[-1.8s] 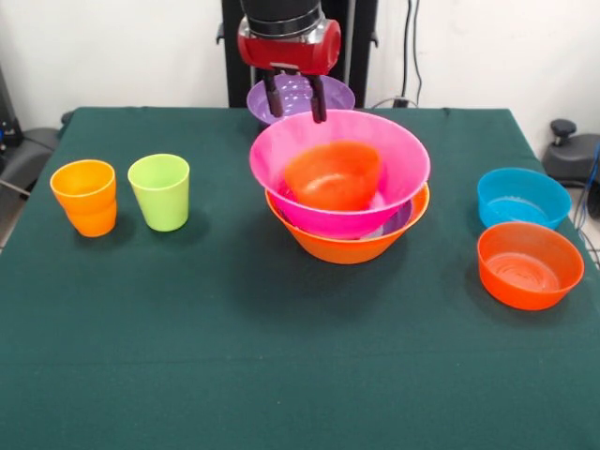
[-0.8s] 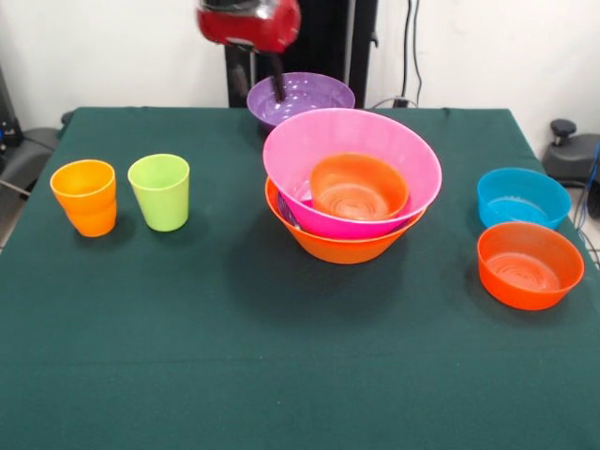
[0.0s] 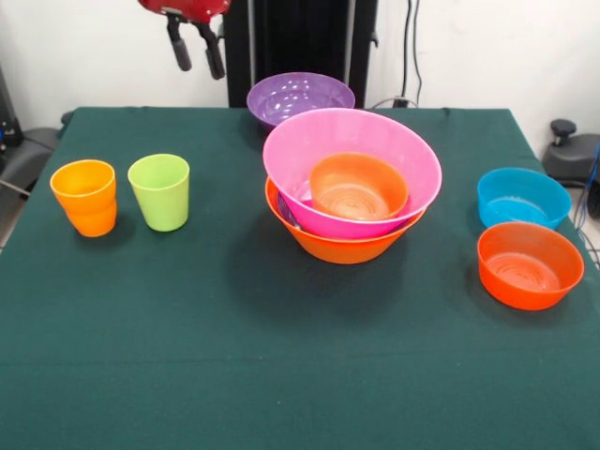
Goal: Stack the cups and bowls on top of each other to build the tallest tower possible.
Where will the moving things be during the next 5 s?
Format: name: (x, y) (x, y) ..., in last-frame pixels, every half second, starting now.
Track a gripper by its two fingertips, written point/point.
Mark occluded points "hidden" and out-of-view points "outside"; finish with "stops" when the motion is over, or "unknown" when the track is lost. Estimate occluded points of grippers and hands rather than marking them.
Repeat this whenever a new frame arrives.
gripper: (216, 78)/(192, 71) (244, 111)/(217, 106) (266, 132)/(240, 130) (282, 112)/(257, 111) (282, 102)/(258, 101) (295, 104)/(272, 105) (288, 97)/(265, 98) (261, 87)/(239, 87) (261, 85)/(239, 85) (282, 85)/(259, 86) (291, 83)/(268, 85)

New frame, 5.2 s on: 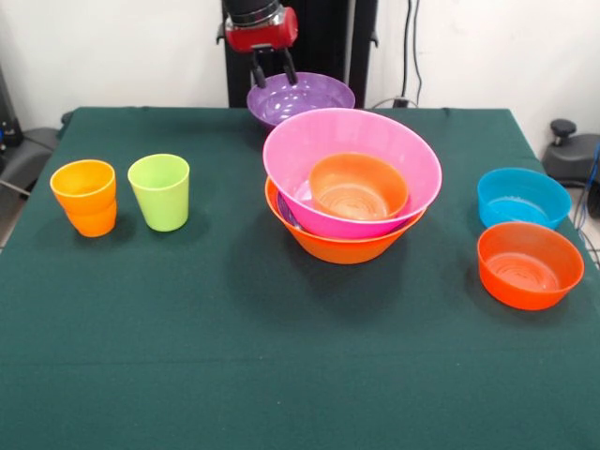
purple bowl: (301, 105) (301, 105) (301, 105) (300, 105) (292, 105) (281, 106) (273, 106) (262, 107) (252, 110) (250, 112) (246, 118)
gripper: (292, 83)/(269, 85) (283, 83)/(261, 85) (270, 83)/(248, 84) (279, 96)/(256, 98) (281, 108)/(258, 111) (266, 107)/(243, 109) (256, 107)/(234, 109) (269, 117)/(244, 119) (273, 152)/(248, 153) (273, 152)/(247, 153) (261, 154)/(236, 155)

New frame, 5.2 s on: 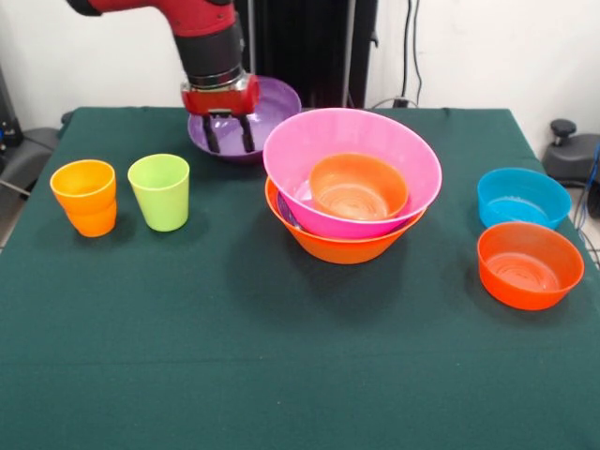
purple bowl: (245, 120) (235, 133) stops
gripper: (246, 152)/(220, 152) (232, 151)/(205, 151) (233, 161)/(205, 161) (214, 149)/(185, 149) (202, 105)/(172, 111) (236, 107)/(208, 117) (242, 119)/(217, 128) (229, 111)/(203, 119) (219, 104)/(193, 111) (223, 106)/(196, 113) (213, 114)/(186, 121)

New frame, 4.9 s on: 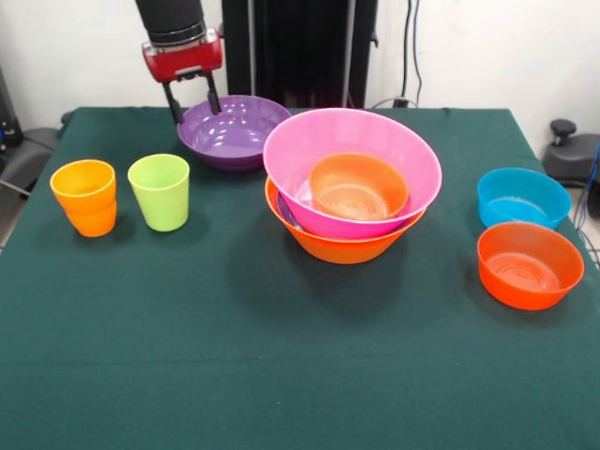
purple bowl: (235, 133) (235, 133) (235, 133) (218, 123) (215, 121) (215, 121) (220, 122) (231, 126) (228, 131) stops
gripper: (212, 115)/(185, 121) (205, 115)/(178, 121) (202, 138)/(175, 143) (202, 165)/(175, 170) (202, 166)/(175, 171) (203, 165)/(176, 170) (198, 157)/(181, 160) (201, 146)/(184, 148) (204, 138)/(176, 141) (192, 105)/(164, 107) (197, 102)/(169, 104)

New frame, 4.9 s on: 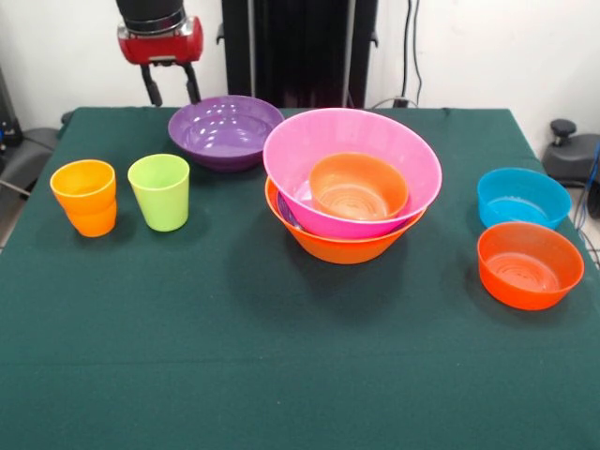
purple bowl: (226, 133) (226, 133) (226, 133) (225, 133) (224, 133) (224, 133) (221, 132) (217, 132) (217, 132) (210, 122) (191, 116)
gripper: (195, 102)/(167, 103) (212, 116)/(185, 119) (232, 128)/(207, 133) (209, 120)/(185, 123) (196, 112)/(170, 115) (208, 117)/(183, 120) (217, 129)/(194, 133) (193, 114)/(168, 117) (185, 111)/(159, 114) (187, 131)/(163, 135) (184, 140)/(162, 144)

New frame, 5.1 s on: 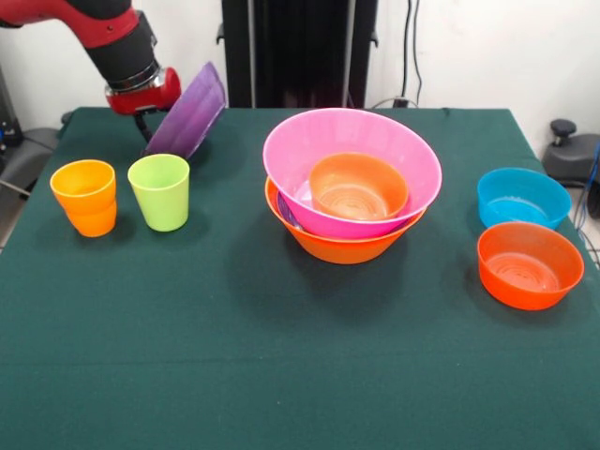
purple bowl: (188, 115) (193, 115) (205, 119) (218, 131) (218, 131) (218, 131) (218, 131) (219, 131) (229, 131) (247, 133) (249, 136)
gripper: (184, 140)/(162, 144) (185, 141)/(162, 145) (175, 139)/(151, 144) (142, 112)/(116, 115) (137, 110)/(110, 112) (149, 123)/(122, 125) (172, 137)/(145, 142) (187, 133)/(161, 138) (189, 142)/(180, 144) (194, 146)/(194, 146) (198, 132)/(198, 132)

